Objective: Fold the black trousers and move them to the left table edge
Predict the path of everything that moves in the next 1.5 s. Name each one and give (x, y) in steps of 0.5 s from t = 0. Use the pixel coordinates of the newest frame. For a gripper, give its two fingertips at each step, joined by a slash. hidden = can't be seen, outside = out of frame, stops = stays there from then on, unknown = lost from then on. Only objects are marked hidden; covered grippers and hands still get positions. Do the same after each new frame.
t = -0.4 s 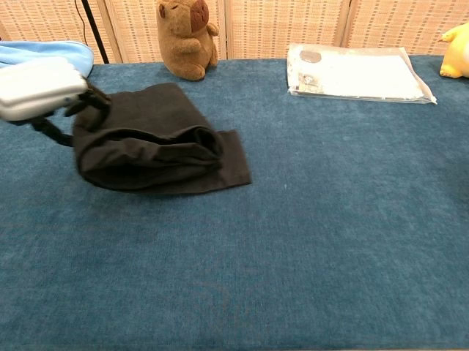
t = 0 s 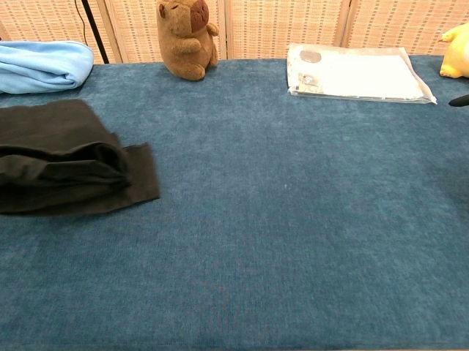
black trousers: (67, 161) (41, 183) (40, 192) (40, 192)
right gripper: (449, 103)/(468, 110) (441, 110)/(463, 116) (444, 94)/(465, 102) outside

